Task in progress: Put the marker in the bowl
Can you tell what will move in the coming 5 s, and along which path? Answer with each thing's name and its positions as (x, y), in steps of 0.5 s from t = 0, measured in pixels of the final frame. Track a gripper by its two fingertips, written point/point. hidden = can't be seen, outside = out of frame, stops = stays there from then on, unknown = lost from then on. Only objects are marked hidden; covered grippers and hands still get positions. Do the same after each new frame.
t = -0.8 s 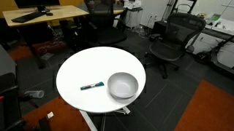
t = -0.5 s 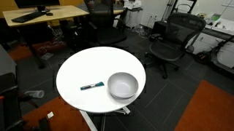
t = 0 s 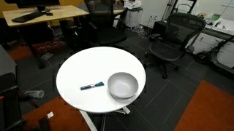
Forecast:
gripper: (18, 1)/outside (52, 29)/(50, 14) (65, 52)/(65, 37) (74, 66)/(74, 52) (81, 76)/(80, 62) (86, 79)/(84, 66) (84, 83)/(82, 72) (90, 86)/(88, 74) (95, 86)/(93, 75) (95, 90)/(94, 79) (96, 91)/(94, 83)

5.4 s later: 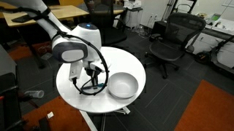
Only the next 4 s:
teal and black marker: (93, 87) (92, 84) (92, 73) (101, 64) (110, 61) (117, 66) (120, 74) (121, 81) (122, 88)
gripper: (96, 89)/(95, 86) (96, 86)/(96, 84) (96, 75)/(95, 73) (104, 66)/(103, 63) (115, 62)/(115, 59) (122, 68)/(121, 66) (125, 75)/(124, 73) (127, 79)/(124, 71) (129, 79)/(125, 68)

